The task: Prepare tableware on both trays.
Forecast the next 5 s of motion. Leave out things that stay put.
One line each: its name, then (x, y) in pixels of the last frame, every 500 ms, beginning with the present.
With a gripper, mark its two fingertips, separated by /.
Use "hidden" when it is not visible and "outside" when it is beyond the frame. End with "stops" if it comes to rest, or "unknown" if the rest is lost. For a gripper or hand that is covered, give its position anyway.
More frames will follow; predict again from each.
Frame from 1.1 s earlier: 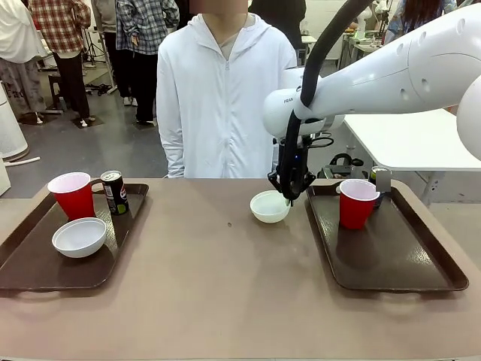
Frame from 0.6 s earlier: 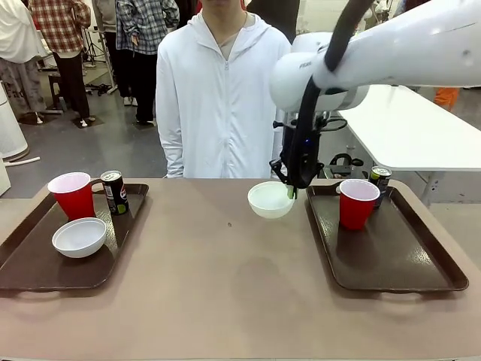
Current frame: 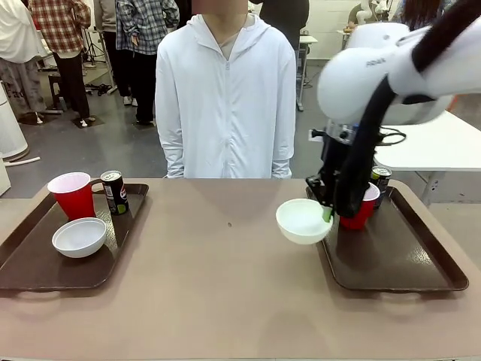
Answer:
white plastic bowl: (304, 221) (345, 222) (361, 219) (371, 227) (376, 234) (376, 239) (376, 243) stops
robot's right gripper: (327, 219)/(325, 219) (369, 224)/(368, 224) (385, 222)/(384, 222) (392, 226)/(390, 226) (399, 240)/(397, 240) (412, 232)/(383, 232) (417, 226)/(386, 226) (438, 211)/(395, 207) (440, 206)/(396, 202) stops

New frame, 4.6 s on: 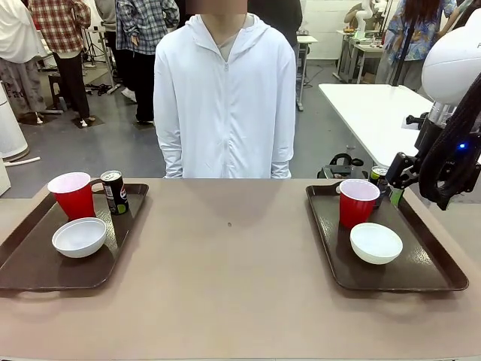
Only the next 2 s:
robot's right gripper: (440, 208)/(396, 203) (434, 207)/(392, 199) (477, 185)/(453, 152) outside outside

